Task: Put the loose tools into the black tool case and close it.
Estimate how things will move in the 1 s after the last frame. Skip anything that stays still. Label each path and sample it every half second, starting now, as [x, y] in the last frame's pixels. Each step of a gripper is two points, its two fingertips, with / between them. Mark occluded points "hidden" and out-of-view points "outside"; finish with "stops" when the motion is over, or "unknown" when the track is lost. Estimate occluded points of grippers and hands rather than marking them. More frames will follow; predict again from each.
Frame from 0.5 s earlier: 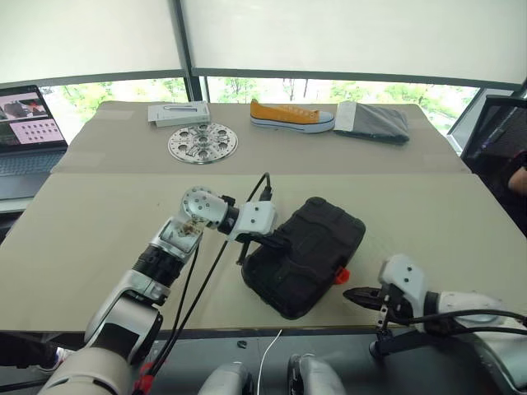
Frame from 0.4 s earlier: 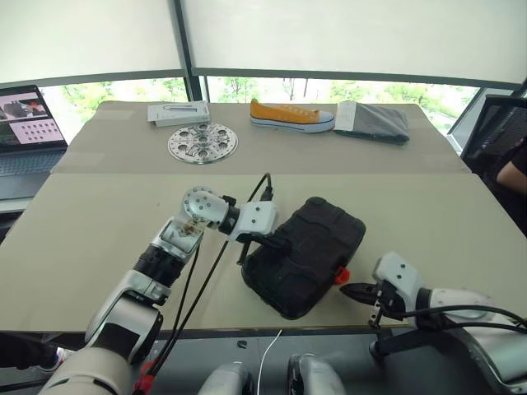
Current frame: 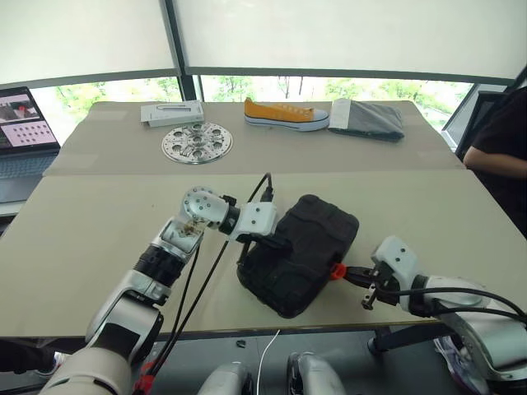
black tool case with red latch: [298, 256] [291, 253] [285, 249]
right gripper: [338, 273]/[339, 269] [337, 270]/[338, 266] [323, 252]/[324, 249]

